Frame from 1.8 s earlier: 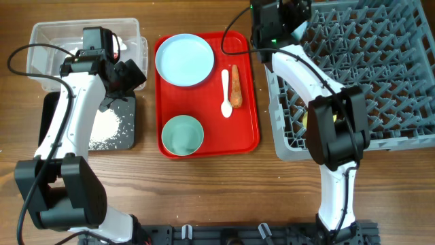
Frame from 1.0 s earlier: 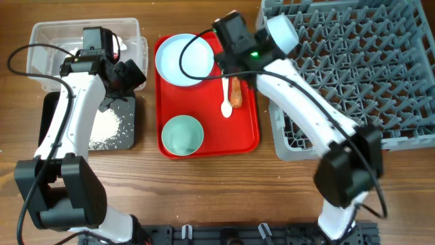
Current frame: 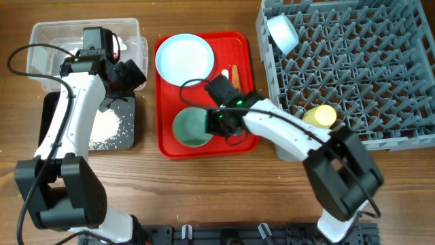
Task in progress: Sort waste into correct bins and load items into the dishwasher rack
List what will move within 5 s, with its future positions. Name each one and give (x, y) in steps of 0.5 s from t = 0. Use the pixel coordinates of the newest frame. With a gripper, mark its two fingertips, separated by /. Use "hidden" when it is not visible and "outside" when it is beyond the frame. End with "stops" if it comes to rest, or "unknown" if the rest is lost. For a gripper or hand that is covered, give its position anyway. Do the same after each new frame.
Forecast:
green bowl: (192, 127) (336, 42) (317, 57) (305, 71) (294, 79) stops
robot's left gripper: (111, 100)/(139, 80) (111, 100)/(139, 80) (111, 100)/(139, 80) (111, 99)/(139, 80) (111, 99)/(139, 80) (111, 100)/(139, 80) (111, 99)/(139, 80) (143, 82)/(171, 70) (233, 79)/(261, 84) (232, 89)/(249, 92) (238, 79)/(244, 79)
robot's right gripper: (215, 129)/(215, 129) (345, 47)/(346, 47) (320, 49)/(320, 49) (299, 68)/(308, 58) (264, 72)/(290, 51) (220, 76)/(255, 66) (219, 80)/(253, 72) (319, 68)/(356, 79) (349, 86)/(384, 106) stops

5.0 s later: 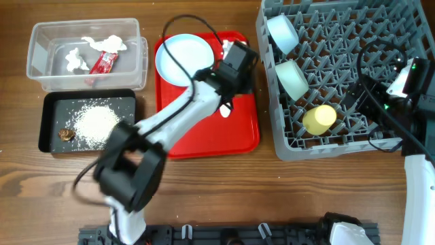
carrot: hidden (97, 92) (95, 113) stops
light blue plate: (184, 60) (184, 60) (184, 60) (184, 60) (184, 60) (184, 60) (184, 60) (183, 60) (197, 62) (251, 24) (345, 22)
robot's left gripper: (238, 79)/(244, 79) (98, 86)/(103, 81) (98, 117)/(101, 111) (83, 105)/(97, 86) (117, 92)/(143, 81) (132, 81)/(167, 73) (102, 84)/(135, 69) stops
robot's right gripper: (349, 88)/(383, 108) (349, 88)/(383, 108) (348, 90)/(383, 109) (348, 89)/(383, 109) (342, 88)/(378, 102) (226, 54)/(255, 52) (198, 69)/(216, 72) (205, 69)/(210, 71) (226, 71)/(226, 71) (299, 15)/(300, 15) (369, 15)/(369, 15)

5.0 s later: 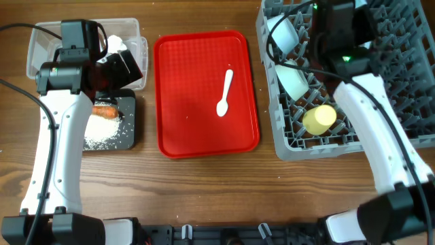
light blue plate: (345, 22) (322, 33) stops
robot's right gripper: (369, 15)/(369, 15) (327, 22)/(350, 6) (308, 8)/outside (224, 67)/(256, 62) (208, 92)/(238, 90) (213, 110)/(234, 113) (215, 105)/(226, 108) (215, 101)/(216, 101) (222, 100)/(223, 100) (286, 92)/(287, 92) (348, 99)/(349, 99)

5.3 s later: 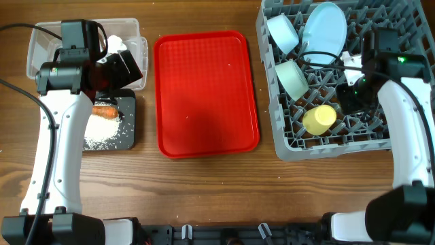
robot's left gripper: (101, 85)/(135, 69) (101, 85)/(135, 69) (101, 85)/(135, 69) (101, 85)/(135, 69) (101, 85)/(135, 69) (101, 85)/(135, 69) (102, 84)/(136, 69) (103, 91)/(141, 88) (112, 122)/(148, 122) (115, 130)/(149, 129) (115, 130)/(149, 129)
robot's right gripper: (350, 105)/(352, 104) (320, 100)/(355, 94) (323, 106)/(365, 96) (329, 108)/(375, 99) (301, 129)/(337, 121) stops

